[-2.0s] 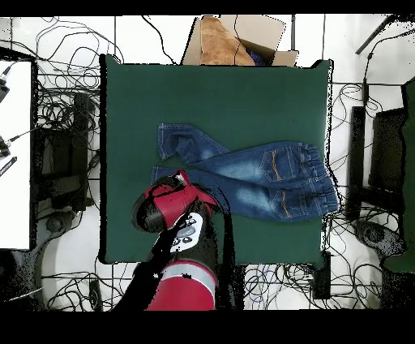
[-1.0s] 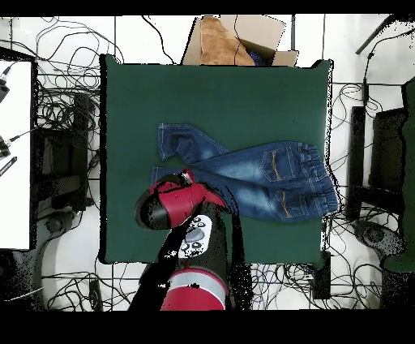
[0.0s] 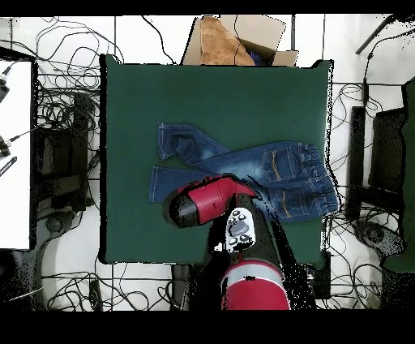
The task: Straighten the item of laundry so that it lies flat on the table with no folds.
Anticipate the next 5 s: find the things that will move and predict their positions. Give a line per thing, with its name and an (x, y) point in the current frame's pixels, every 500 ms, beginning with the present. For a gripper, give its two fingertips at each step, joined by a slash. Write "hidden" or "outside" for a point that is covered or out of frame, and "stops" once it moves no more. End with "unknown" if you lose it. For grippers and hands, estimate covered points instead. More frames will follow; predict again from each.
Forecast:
gripper: (209, 186)/(209, 186) (221, 173)/(221, 173) (255, 180)/(255, 180) (248, 188)/(248, 188) (227, 181)/(227, 181) (206, 173)/(206, 173) (198, 172)/(198, 172) (200, 166)/(200, 166) (204, 160)/(204, 160) (202, 163)/(202, 163) (201, 165)/(201, 165)

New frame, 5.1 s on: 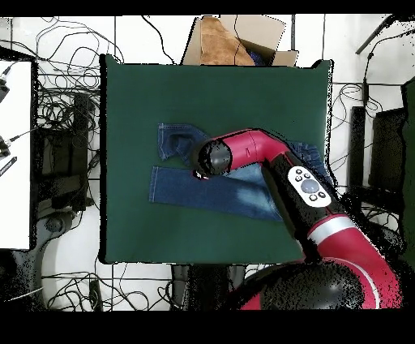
gripper: (202, 165)/(202, 165) (203, 161)/(203, 161) (204, 157)/(204, 157) (204, 157)/(204, 157) (204, 158)/(204, 158) (208, 158)/(208, 158) stops

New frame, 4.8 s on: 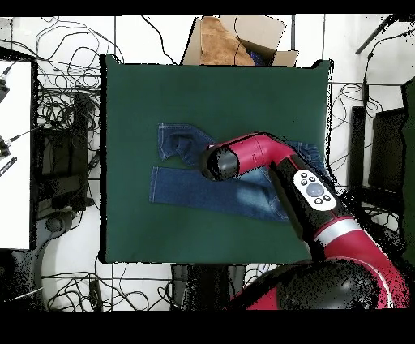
gripper: (209, 161)/(209, 161) (210, 156)/(210, 156) (209, 149)/(209, 149) (207, 155)/(207, 155) (206, 155)/(206, 155) (205, 157)/(205, 157) (201, 159)/(201, 159) (198, 161)/(198, 161) (199, 165)/(199, 165) (199, 165)/(199, 165) (197, 167)/(197, 167)

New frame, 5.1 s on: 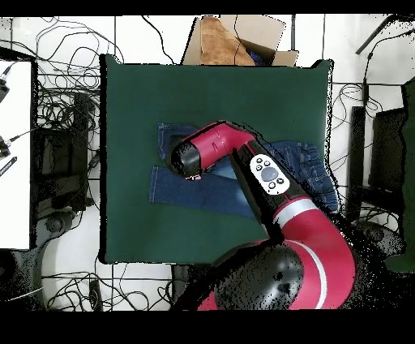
gripper: (196, 168)/(196, 168) (198, 169)/(198, 169) (204, 168)/(204, 168) (208, 168)/(208, 168) (209, 169)/(209, 169) (210, 168)/(210, 168) (209, 167)/(209, 167) (207, 163)/(207, 163) (206, 162)/(206, 162) (200, 164)/(200, 164) (195, 166)/(195, 166)

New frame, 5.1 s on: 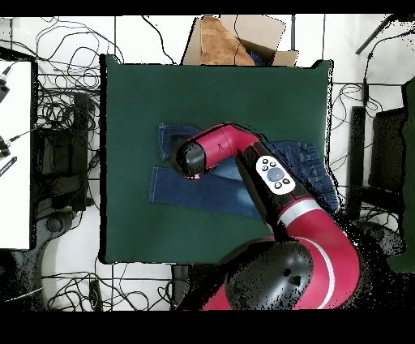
gripper: (195, 166)/(195, 166) (194, 166)/(194, 166) (194, 166)/(194, 166) (194, 169)/(194, 165) (195, 169)/(195, 165) (206, 168)/(207, 162) (222, 161)/(224, 149) (221, 150)/(223, 138) (212, 162)/(214, 150) (211, 177)/(212, 165) (218, 176)/(219, 165)

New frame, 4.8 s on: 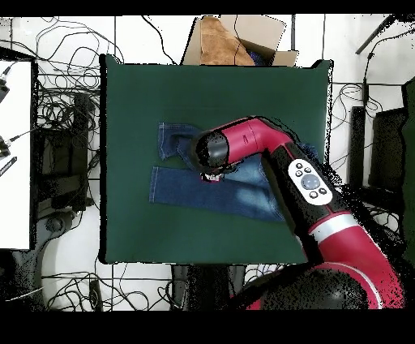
gripper: (213, 178)/(215, 166) (223, 173)/(225, 162) (224, 168)/(225, 156) (220, 172)/(221, 160) (220, 172)/(220, 160) (219, 172)/(219, 161) (213, 175)/(214, 164) (212, 176)/(212, 165) (209, 178)/(209, 167) (205, 182)/(206, 171) (205, 182)/(206, 171)

